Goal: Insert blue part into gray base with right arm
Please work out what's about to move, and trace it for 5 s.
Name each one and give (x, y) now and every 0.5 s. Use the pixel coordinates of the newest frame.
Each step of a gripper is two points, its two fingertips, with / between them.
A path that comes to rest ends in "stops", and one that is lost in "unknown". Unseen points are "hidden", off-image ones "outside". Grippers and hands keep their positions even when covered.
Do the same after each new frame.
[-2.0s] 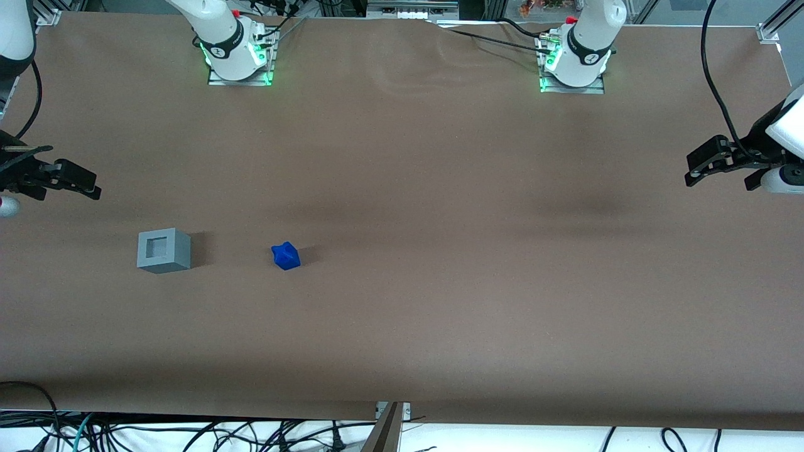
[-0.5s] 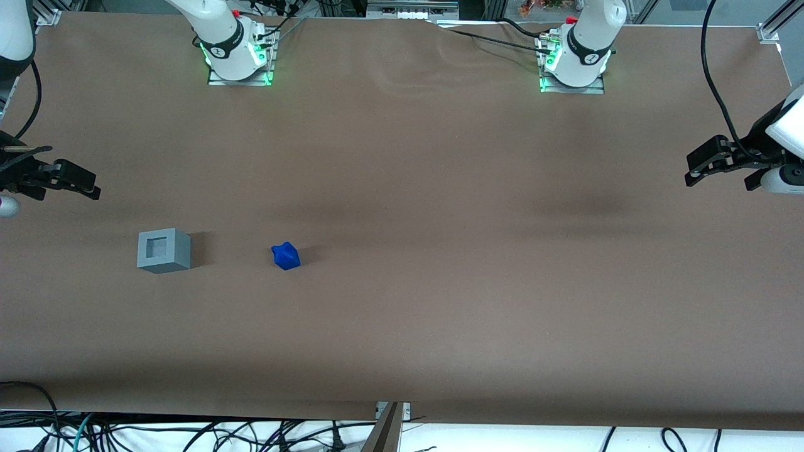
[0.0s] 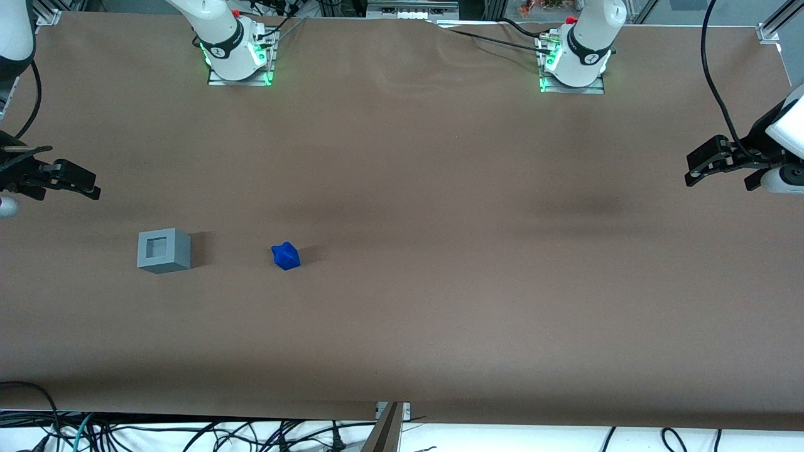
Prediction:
blue part: (286, 256) (286, 256) (286, 256) (286, 256) (286, 256) (286, 256) (286, 257) (286, 260) (242, 267) (185, 266) (156, 250)
gripper: (46, 196)/(96, 195) (59, 200)/(108, 198) (146, 221)/(191, 213) (203, 246)/(243, 234) (244, 256)/(280, 243) (257, 261)/(291, 249) (263, 260)/(296, 249) (272, 258)/(290, 252) (245, 267)/(264, 262) (153, 262)/(173, 261) (131, 245)/(152, 246)

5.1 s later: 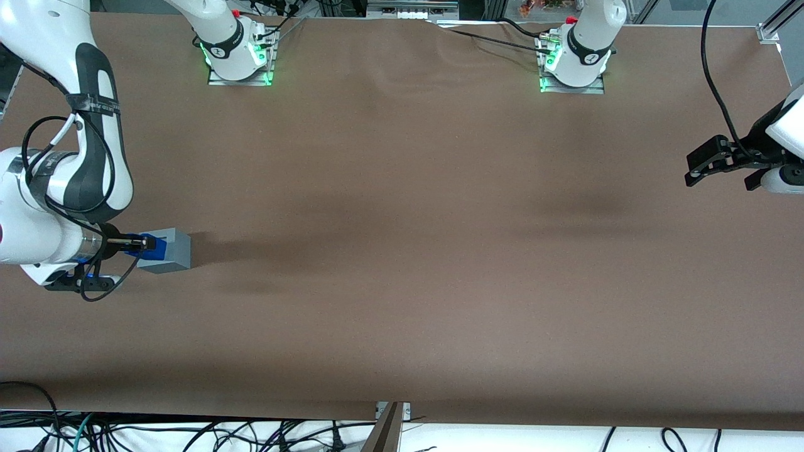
gripper: (132, 245)/(153, 245) (127, 243)/(147, 243) (129, 244)/(149, 242) (133, 242)/(152, 240) (134, 243)/(153, 241) (136, 245)/(155, 243) (133, 246)/(157, 243) (116, 253)/(153, 247) (66, 245)/(112, 237) (59, 242)/(113, 230) (24, 220)/(81, 211)

